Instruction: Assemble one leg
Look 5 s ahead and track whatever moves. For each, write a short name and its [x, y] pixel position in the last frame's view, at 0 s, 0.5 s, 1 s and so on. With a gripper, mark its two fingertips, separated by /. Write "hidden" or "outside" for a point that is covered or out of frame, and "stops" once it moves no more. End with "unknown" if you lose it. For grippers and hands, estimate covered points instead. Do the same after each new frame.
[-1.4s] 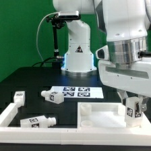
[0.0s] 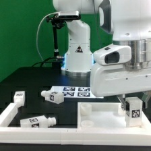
gripper: [128, 110]/[141, 108] [128, 108]/[140, 110] [131, 108]/[137, 111] [124, 106]/[144, 111] [120, 108]/[147, 109] [125, 107]/[146, 106] [130, 106]/[142, 107] [132, 105]/[139, 109] [133, 104]/[139, 110] [125, 104]/[149, 110] [121, 108]/[149, 109]

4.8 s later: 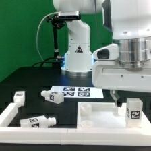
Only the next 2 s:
white table leg with tags: [134, 114] [133, 114] [131, 113] [128, 113] [129, 113]
white square tabletop: [111, 118] [110, 117] [108, 116] stops
gripper: [123, 106]/[150, 109] [124, 108]/[146, 109] [125, 107]/[137, 109] [122, 107]/[134, 109] [119, 85]/[146, 87]

